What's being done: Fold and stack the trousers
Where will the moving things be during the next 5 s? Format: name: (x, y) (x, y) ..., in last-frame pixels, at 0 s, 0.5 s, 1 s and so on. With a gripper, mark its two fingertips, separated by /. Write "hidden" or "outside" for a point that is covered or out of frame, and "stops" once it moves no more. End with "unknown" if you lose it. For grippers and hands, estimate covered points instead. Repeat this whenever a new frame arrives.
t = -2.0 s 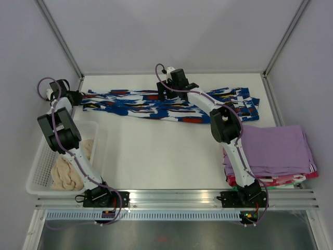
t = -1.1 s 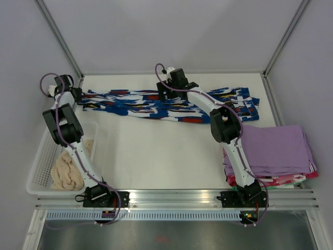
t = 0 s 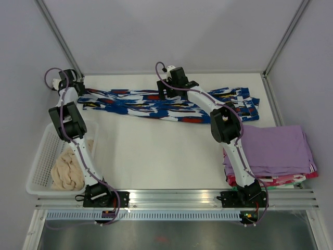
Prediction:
robot's left gripper: (83, 89)/(83, 89) (83, 86)/(83, 81) (85, 89)/(86, 79) (89, 75)/(90, 65) (89, 90)/(90, 78) (78, 88)/(80, 76) (85, 100)/(86, 91) (86, 97)/(87, 92) (87, 94)/(87, 94) (81, 92)/(81, 92) (82, 98)/(82, 97)
robot's right gripper: (159, 97)/(172, 93) (160, 94)/(173, 91) (161, 94)/(174, 91) (161, 93)/(174, 91) (164, 91)/(177, 89) (165, 95)/(177, 93) (167, 92)/(180, 90) stops

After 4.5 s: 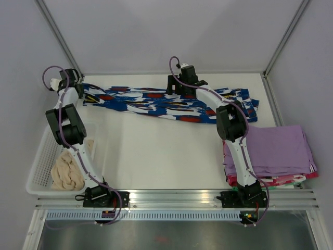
blue patterned trousers: (174, 104) (174, 104) (174, 104) (174, 104) (174, 103) (175, 102) (178, 101) (187, 101) (194, 104) stops
robot's left gripper: (82, 92)/(82, 92) (82, 97)/(82, 97) (85, 106)/(87, 94) (89, 109)/(90, 98) (90, 102)/(90, 102) (93, 86)/(93, 86) (107, 75)/(107, 75) (135, 78)/(135, 78) (165, 94)/(165, 94) (172, 102)/(172, 102) (178, 100)/(178, 100)
robot's right gripper: (167, 92)/(180, 91) (167, 92)/(180, 91) (181, 82)/(194, 84) (194, 70)/(209, 74) (195, 74)/(209, 78) (175, 81)/(188, 82) (158, 97)/(169, 95) (163, 98)/(175, 99) (205, 67)/(218, 74) (203, 87)/(215, 95) (202, 89)/(213, 96)

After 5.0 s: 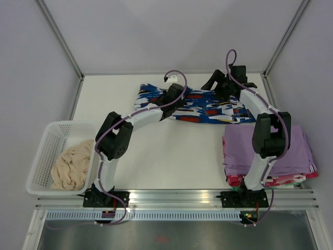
blue patterned trousers: (195, 104) (195, 104) (195, 104) (195, 104) (195, 104) (195, 104) (195, 104) (194, 104) (179, 104) (165, 103) (165, 100)
robot's left gripper: (178, 100)/(178, 100) (173, 105)/(188, 104) (166, 98)/(177, 94) (169, 105)/(179, 105) (174, 114)/(182, 114) (172, 115)/(181, 115) (141, 97)/(151, 91) (135, 105)/(145, 99) (139, 102)/(139, 102) (102, 90)/(102, 90) (124, 77)/(124, 77)
robot's right gripper: (202, 89)/(213, 96) (201, 90)/(212, 97) (185, 100)/(196, 105) (189, 104)/(195, 106) (191, 101)/(193, 102) (202, 88)/(209, 90) (212, 100)/(219, 102) (219, 99)/(225, 102) (221, 97)/(227, 100) (206, 100)/(213, 102) (208, 96)/(216, 100)

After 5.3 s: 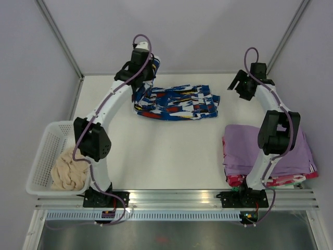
blue patterned trousers: (172, 99) (184, 100) (188, 99) (192, 100) (196, 102) (199, 104) (198, 104) (198, 104) (198, 104) (199, 104) (201, 106)
robot's left gripper: (151, 73)/(151, 73) (189, 89)/(189, 89) (204, 89)/(204, 89) (209, 92)/(209, 92) (215, 96)/(215, 96) (211, 95)/(228, 92) (160, 83)/(173, 75) (159, 94)/(170, 87) (155, 103)/(166, 97) stops
robot's right gripper: (228, 89)/(239, 96) (232, 86)/(243, 95) (231, 83)/(241, 92) (230, 84)/(239, 93) (228, 87)/(238, 96) (228, 87)/(237, 96) (223, 86)/(232, 94) (213, 109)/(224, 117) (208, 107)/(218, 115) (215, 112)/(215, 112) (221, 120)/(221, 120)

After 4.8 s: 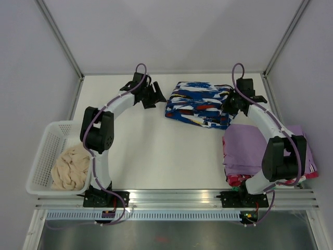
blue patterned trousers: (201, 105) (201, 108) (201, 108) (201, 108) (200, 110) (200, 110) (200, 110) (199, 109) (195, 107) (192, 104) (203, 99)
robot's left gripper: (156, 106)/(166, 101) (158, 93)/(168, 89) (184, 96)/(194, 98) (190, 108)/(193, 108) (188, 121)/(188, 121) (169, 99)/(182, 100) (163, 94)/(174, 91) (165, 102)/(175, 100) (167, 106)/(177, 104) (170, 104)/(170, 104) (176, 95)/(176, 95)
robot's right gripper: (220, 109)/(220, 109) (214, 116)/(226, 121) (208, 94)/(219, 98) (212, 117)/(212, 117) (214, 126)/(214, 126) (214, 104)/(221, 106) (224, 118)/(237, 127) (222, 113)/(233, 121) (215, 108)/(218, 110) (211, 102)/(214, 104) (230, 90)/(234, 92)

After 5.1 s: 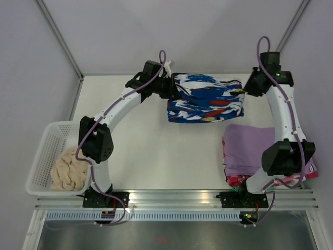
blue patterned trousers: (205, 98) (204, 126) (180, 119) (178, 120) (177, 120) (193, 94) (245, 122) (266, 146) (268, 150) (259, 150) (258, 150)
robot's left gripper: (180, 97)/(180, 97) (199, 116)/(199, 116) (161, 116)/(161, 116) (156, 118)/(156, 118) (156, 119)/(156, 119) (165, 100)/(165, 100) (219, 119)/(219, 119) (244, 138)/(244, 138) (246, 145)/(246, 145) (230, 146)/(230, 146) (218, 144)/(233, 147)
robot's right gripper: (243, 91)/(247, 92) (298, 110)/(298, 110) (221, 111)/(236, 115) (197, 120)/(210, 123) (201, 121)/(201, 121) (214, 83)/(214, 83) (280, 115)/(280, 115) (306, 143)/(306, 143) (305, 148)/(305, 148) (324, 108)/outside (291, 123)/(312, 133)

